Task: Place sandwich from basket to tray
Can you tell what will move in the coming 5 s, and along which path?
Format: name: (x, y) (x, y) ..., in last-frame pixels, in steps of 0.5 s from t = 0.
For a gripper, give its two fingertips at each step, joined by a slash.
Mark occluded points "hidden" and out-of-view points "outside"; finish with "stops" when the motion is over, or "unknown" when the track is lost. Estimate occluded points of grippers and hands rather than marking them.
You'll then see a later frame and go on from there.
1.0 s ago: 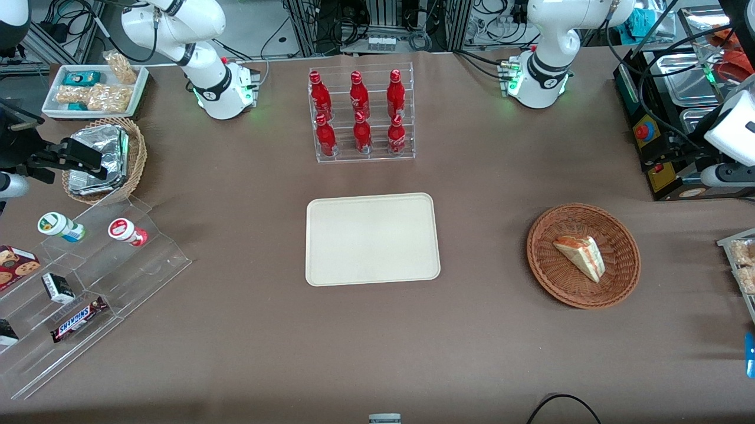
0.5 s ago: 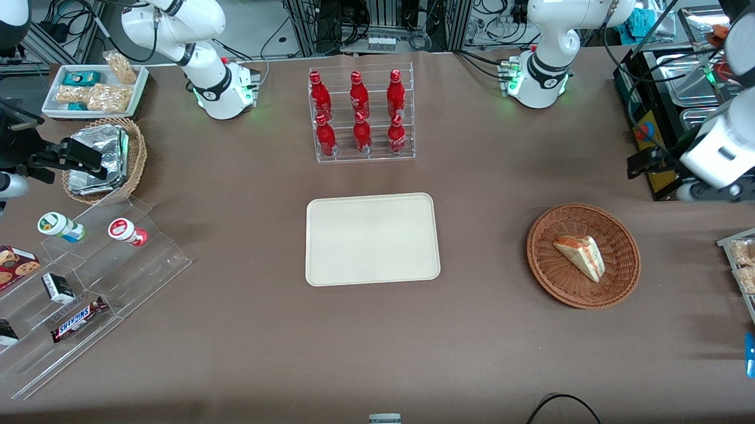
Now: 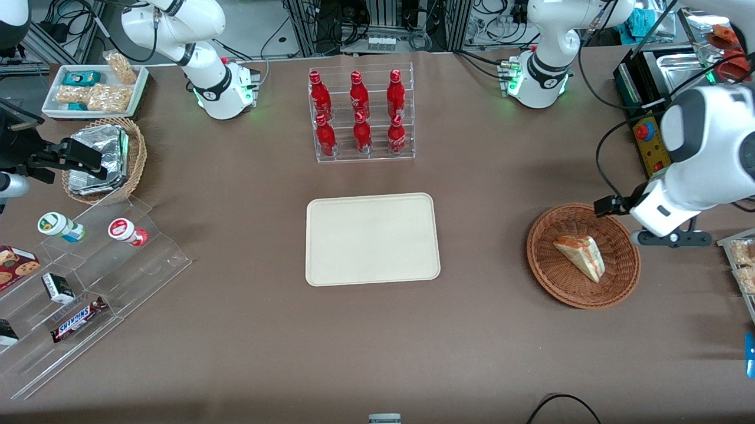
triangular sandwich: (582, 256) (582, 256) (582, 256) (582, 255) (580, 253) (565, 250) (503, 245) (439, 243) (391, 241) (377, 239) (376, 238)
gripper: (599, 214)/(639, 214) (590, 229)/(624, 221) (592, 248)/(613, 224) (579, 256)/(598, 232) (574, 256)/(585, 241) (577, 238)/(582, 235) (519, 221)/(525, 221) (433, 225)/(439, 225) (384, 227)/(389, 226) (372, 222)/(377, 222) (366, 226)/(382, 224)

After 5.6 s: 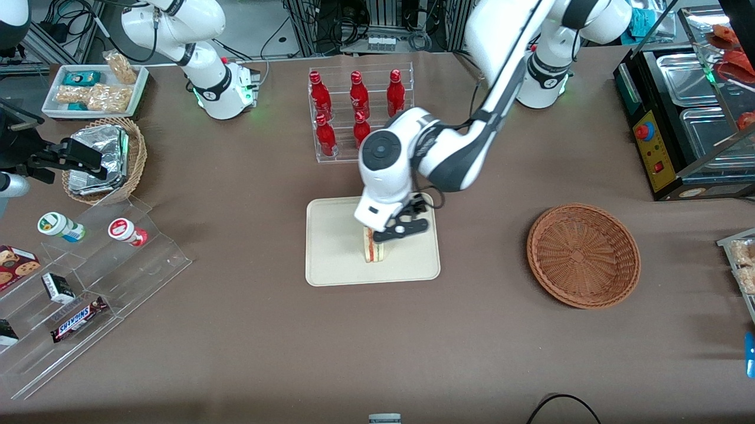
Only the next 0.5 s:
gripper: (379, 227)/(412, 218) (450, 229)/(487, 223)

